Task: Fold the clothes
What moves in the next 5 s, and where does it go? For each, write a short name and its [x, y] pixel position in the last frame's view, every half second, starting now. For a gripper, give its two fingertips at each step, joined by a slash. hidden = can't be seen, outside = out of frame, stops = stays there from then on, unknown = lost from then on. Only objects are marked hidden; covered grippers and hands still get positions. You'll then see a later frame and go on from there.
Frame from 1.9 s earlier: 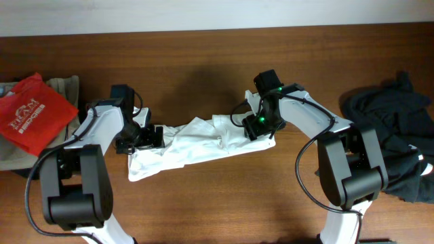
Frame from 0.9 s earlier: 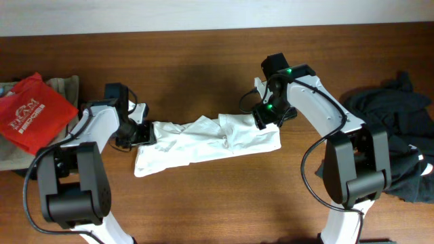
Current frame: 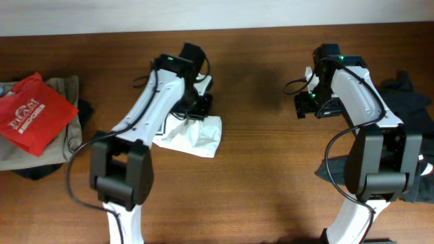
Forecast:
white T-shirt with green print: [189, 134] [187, 129] [186, 133] [189, 132] [199, 130] [215, 127] [217, 123] [218, 122] [197, 114] [89, 75] [22, 93]
robot's left gripper: [200, 118]/[205, 118] [133, 86]/[160, 81] [149, 137]/[170, 134] [157, 139]/[176, 131] [156, 142]/[175, 134] [159, 105]/[179, 101] [175, 113]/[189, 114] [169, 104]/[190, 101] [208, 107]/[215, 108] [86, 60]/[86, 60] [5, 85]/[5, 85]
robot's right gripper: [299, 117]/[321, 116] [232, 121]/[248, 115] [227, 134]/[231, 133] [213, 140]/[225, 138] [228, 130]/[228, 130] [256, 99]/[270, 95] [231, 144]/[240, 142] [248, 107]/[261, 106] [254, 112]/[268, 112] [285, 107]/[299, 109] [286, 107]/[300, 109]

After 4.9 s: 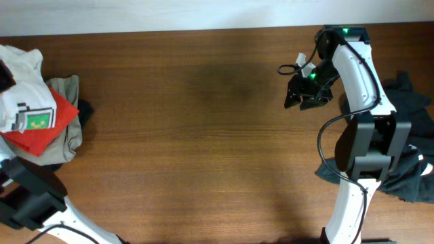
white T-shirt with green print: [22, 91] [23, 102] [24, 114] stops
robot's left gripper: [5, 77]/[5, 77] outside [51, 124]/[67, 107] [80, 77]/[112, 72] [108, 146]/[144, 142] [87, 173]/[130, 167] [88, 175]/[131, 169] [88, 175]/[131, 169] [88, 175]/[131, 169] [98, 176]/[137, 172] [108, 156]/[145, 155]
robot's right gripper: [286, 107]/[300, 109] [286, 106]/[300, 108] [286, 106]/[300, 108] [280, 106]/[306, 109] [305, 125]/[334, 136] [328, 139]/[367, 140] [317, 150]/[359, 143] [302, 149]/[338, 145] stops

